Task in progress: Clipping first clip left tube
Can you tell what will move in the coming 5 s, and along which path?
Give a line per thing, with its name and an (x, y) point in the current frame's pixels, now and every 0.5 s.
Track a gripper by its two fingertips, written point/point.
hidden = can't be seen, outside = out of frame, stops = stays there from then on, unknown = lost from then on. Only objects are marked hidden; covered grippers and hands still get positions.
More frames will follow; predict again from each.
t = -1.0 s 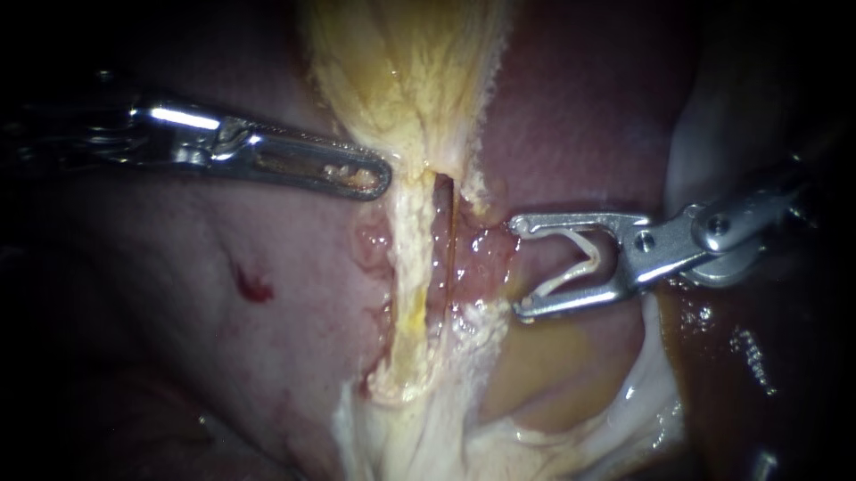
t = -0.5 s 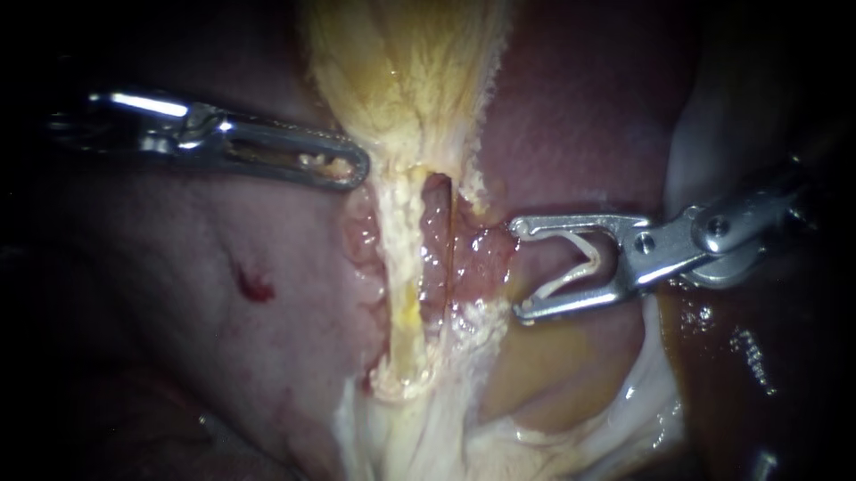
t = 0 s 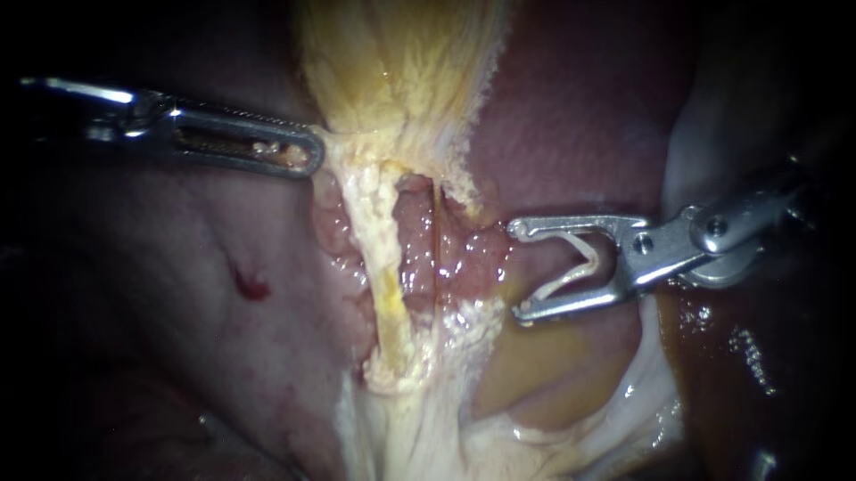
white surgical clip: (563, 263) (500, 305) (463, 311) (453, 314) (442, 316) (417, 325) (380, 345) (372, 343) (380, 358) (383, 369) (383, 368)
left gripper: (322, 150)/(320, 159) (330, 148)/(328, 158) (333, 148)/(330, 158) (334, 149)/(331, 159) (335, 150)/(333, 159) (338, 150)/(336, 159) (342, 148)/(340, 158) (346, 151)/(344, 160) (342, 147)/(339, 156) stops
right gripper: (508, 228)/(515, 317) (447, 269)/(453, 358) (413, 276)/(419, 361) (410, 284)/(413, 362) (402, 289)/(403, 366) (379, 297)/(373, 377) (326, 318)/(340, 395) (314, 319)/(329, 394) (323, 333)/(341, 411) (326, 345)/(343, 424) (326, 354)/(338, 408)

